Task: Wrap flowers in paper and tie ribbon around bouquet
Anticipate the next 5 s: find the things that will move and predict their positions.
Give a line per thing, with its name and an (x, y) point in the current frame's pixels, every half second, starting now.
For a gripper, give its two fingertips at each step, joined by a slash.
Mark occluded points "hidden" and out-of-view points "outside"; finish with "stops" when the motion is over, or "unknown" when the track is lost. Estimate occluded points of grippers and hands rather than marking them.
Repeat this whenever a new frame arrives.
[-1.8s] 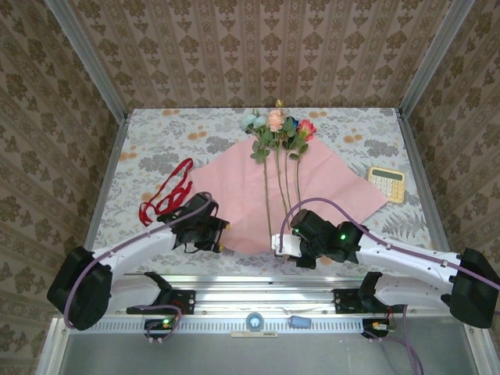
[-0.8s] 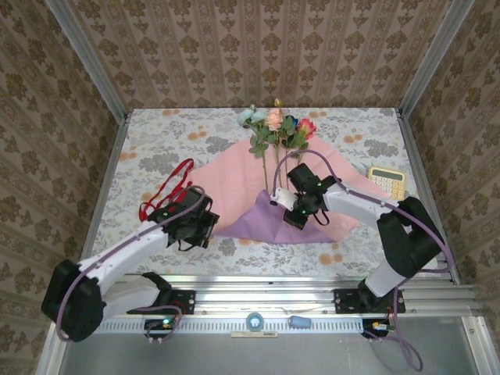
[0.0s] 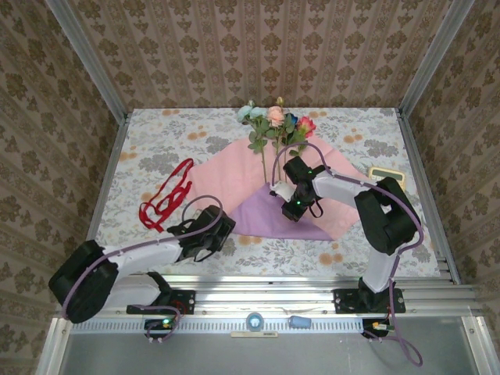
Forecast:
light blue flower: (259, 150) (259, 150) (258, 151) (258, 151) (257, 150) (257, 151) (256, 152) (254, 152) (253, 152) (251, 151) (248, 151)
peach flower: (278, 151) (278, 151) (277, 152) (276, 153) (276, 152) (275, 153) (274, 154) (271, 155) (269, 155) (268, 154) (265, 153)
red-pink flower: (300, 156) (300, 156) (300, 157) (299, 158) (299, 156) (299, 158) (298, 159) (296, 161) (293, 162) (292, 161) (290, 159)
robot's left gripper: (224, 236)/(231, 224) (228, 228)/(228, 228) (227, 231)/(227, 230) (228, 229)/(229, 228) (224, 225)/(224, 225) (232, 232)/(238, 217) (239, 227)/(239, 226) (232, 224)/(232, 223) (225, 224)/(225, 223) stops
robot's right gripper: (288, 215)/(288, 214) (288, 214)/(288, 214) (286, 212)/(294, 200) (268, 246)/(270, 229) (258, 227)/(258, 227) (258, 230)/(258, 230) (259, 232)/(259, 231) (256, 243)/(258, 231) (259, 244)/(260, 232) (282, 248)/(282, 242) (287, 242)/(288, 236)

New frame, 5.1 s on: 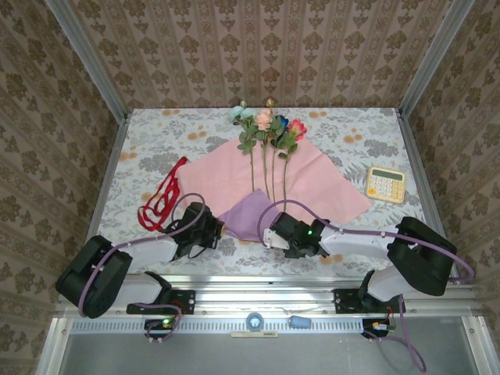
robot's left gripper: (223, 226)/(223, 226) (223, 225)/(224, 225) (220, 228)/(222, 219) (209, 225)/(209, 224) (211, 226)/(211, 226) (213, 225)/(214, 225) (222, 216)/(223, 215) (213, 217)/(222, 214) (207, 211)/(208, 211) (210, 212)/(211, 212) (224, 208)/(225, 208)
robot's right gripper: (290, 243)/(290, 235) (295, 239)/(296, 231) (304, 232)/(304, 232) (305, 233)/(308, 221) (278, 214)/(286, 207) (256, 232)/(258, 232) (251, 235)/(252, 235) (250, 234)/(252, 235) (249, 234)/(253, 235) (242, 232)/(243, 232) (241, 237)/(243, 237)

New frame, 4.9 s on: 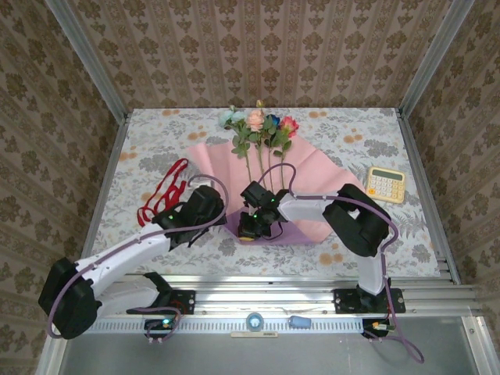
pink and purple wrapping paper: (274, 188) (289, 190) stops
robot's left gripper: (220, 208)/(220, 208) (238, 203)/(239, 203) (263, 204)/(264, 204) (273, 205)/(273, 206) (274, 207)/(274, 207) (270, 206)/(277, 207) (241, 219)/(251, 216) (242, 227)/(250, 221) (248, 223)/(249, 222) stops
robot's right gripper: (241, 237)/(242, 237) (246, 218)/(250, 219) (285, 221)/(286, 222) (290, 179)/(299, 190) (275, 178)/(284, 188) (282, 189)/(282, 189) (288, 184)/(288, 184) (291, 188)/(291, 188) (292, 189)/(293, 190) (288, 210)/(300, 200) (262, 250)/(266, 231)

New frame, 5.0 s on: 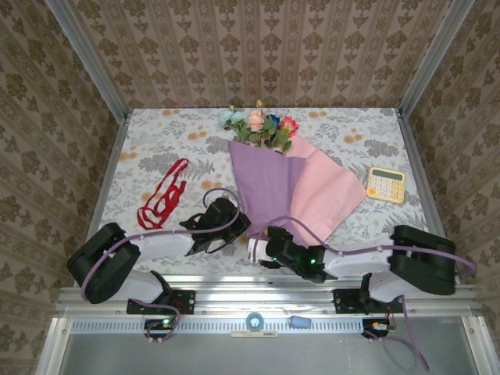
pink and purple wrapping paper: (290, 192) (289, 192) (290, 193) (291, 193) (295, 194) (299, 194) (300, 195) (302, 197) (300, 197) stops
light blue flower: (242, 154) (242, 154) (242, 155) (242, 156) (245, 156) (250, 156) (253, 157) (256, 158) (253, 158) (249, 158) (248, 158)
peach flower: (259, 154) (259, 154) (259, 155) (259, 156) (262, 156) (266, 157) (269, 158) (272, 158) (269, 159) stops
dark blue flower: (270, 156) (270, 156) (270, 158) (271, 158) (273, 158) (277, 159) (280, 161) (283, 162) (280, 161) stops
red-pink flower: (284, 156) (284, 156) (284, 158) (284, 159) (286, 159) (290, 160) (293, 162) (296, 163) (293, 163) stops
robot's left gripper: (249, 221)/(249, 221) (247, 221)/(247, 220) (242, 222)/(244, 219) (248, 214)/(248, 214) (246, 200)/(246, 199) (248, 184)/(250, 182) (247, 173)/(249, 170) (248, 159)/(249, 156) (243, 157)/(244, 156) (221, 169)/(226, 161) (244, 229)/(250, 220)
robot's right gripper: (262, 250)/(266, 231) (247, 238)/(251, 224) (250, 227)/(250, 227) (251, 230)/(251, 230) (254, 231)/(255, 231) (255, 234)/(255, 233) (256, 234)/(256, 234) (257, 236)/(258, 235) (257, 236)/(258, 235) (256, 234)/(256, 233) (254, 238)/(257, 231)

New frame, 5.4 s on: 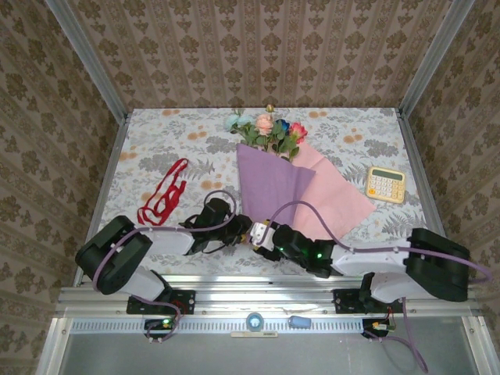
pink and purple wrapping paper: (296, 200) (296, 200) (296, 201) (295, 201) (294, 200) (293, 199) (285, 195) (273, 192) (268, 192) (266, 191) (262, 191)
robot's left gripper: (251, 230)/(254, 225) (246, 235)/(252, 228) (248, 223)/(255, 218) (257, 233)/(263, 230) (255, 237)/(261, 233) (251, 238)/(256, 235) (251, 240)/(255, 237) (251, 235)/(255, 232) (255, 235)/(258, 233) (257, 235)/(257, 234) (240, 233)/(241, 232)
robot's right gripper: (256, 240)/(263, 226) (302, 212)/(316, 209) (331, 234)/(345, 243) (328, 246)/(335, 254) (322, 232)/(328, 239) (326, 233)/(326, 233) (308, 218)/(308, 218) (294, 211)/(295, 211) (272, 210)/(272, 209) (246, 209)/(247, 209) (240, 208)/(240, 208)

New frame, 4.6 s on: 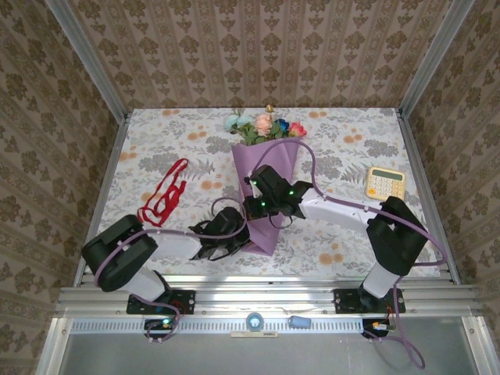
pink and purple wrapping paper: (266, 191) (261, 191) (255, 191) (252, 191) (249, 192) stops
red-pink flower: (286, 161) (284, 162) (280, 158) (277, 156) (275, 156) (275, 157) stops
robot's left gripper: (254, 235)/(254, 234) (234, 242)/(235, 241) (233, 245)/(233, 245) (233, 245)/(233, 245) (230, 242)/(231, 240) (230, 234)/(232, 232) (242, 226)/(243, 226) (230, 240)/(230, 240) stops
robot's right gripper: (245, 210)/(245, 210) (238, 208)/(239, 208) (230, 212)/(230, 212) (225, 217)/(226, 217) (227, 222)/(227, 222) (218, 222)/(227, 223) (216, 222)/(226, 223) (217, 223)/(229, 225) (238, 189)/(252, 192) (272, 216)/(283, 222) (264, 219)/(269, 221)

